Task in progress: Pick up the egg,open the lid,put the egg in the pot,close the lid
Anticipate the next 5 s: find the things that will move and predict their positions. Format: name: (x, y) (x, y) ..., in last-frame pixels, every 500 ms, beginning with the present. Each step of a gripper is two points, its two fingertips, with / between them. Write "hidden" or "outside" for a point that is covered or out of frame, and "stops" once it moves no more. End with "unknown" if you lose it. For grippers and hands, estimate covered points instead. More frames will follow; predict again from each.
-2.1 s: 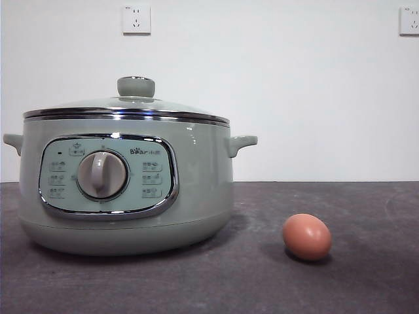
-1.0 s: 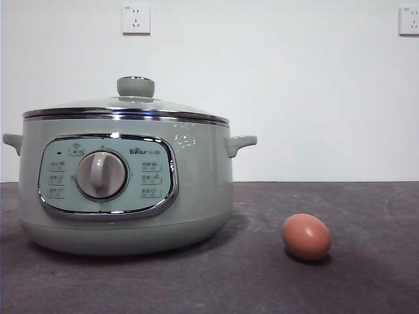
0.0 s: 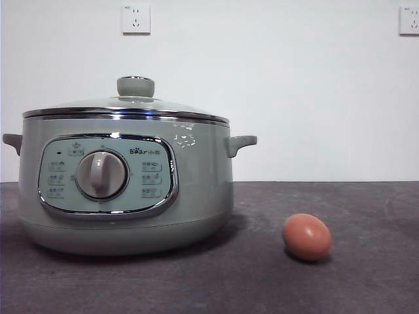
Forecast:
brown egg: (306, 237) (306, 237) (306, 237) (306, 237) (305, 223) (329, 149) (389, 63) (406, 48) (367, 33) (268, 44) (164, 90)
glass pot lid with knob: (127, 105) (127, 105) (127, 105) (127, 105) (127, 105) (127, 105) (127, 105) (127, 105) (118, 54) hidden hidden
left gripper: outside outside outside outside outside outside (112, 54)/(146, 40) (122, 94)/(159, 91) (123, 94)/(156, 92) outside outside
right gripper: outside (356, 9)/(382, 38) (303, 81)/(358, 102) (274, 212)/(332, 214) (278, 231)/(325, 224) (300, 155)/(349, 149) (358, 70)/(407, 66) (376, 56)/(418, 51) (337, 35)/(383, 39) (241, 42)/(285, 52) (141, 100)/(175, 105)

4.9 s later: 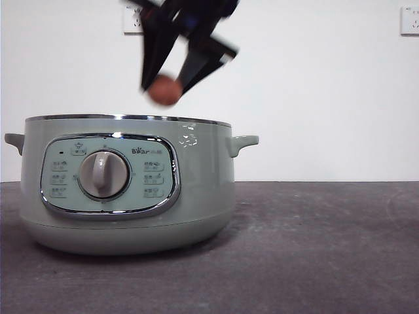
glass pot lid with knob: hidden hidden hidden hidden (121, 30) (121, 62) (127, 86) (128, 97) (128, 104) stops
left gripper: outside outside outside outside outside (117, 63)/(152, 65) (121, 68)/(156, 67) (124, 82)/(158, 80) (123, 91)/(157, 90) (122, 93)/(157, 93) (122, 81)/(163, 77)
right gripper: (144, 91)/(179, 96) (116, 165)/(149, 170) (110, 180)/(150, 186) outside outside outside outside outside outside outside outside

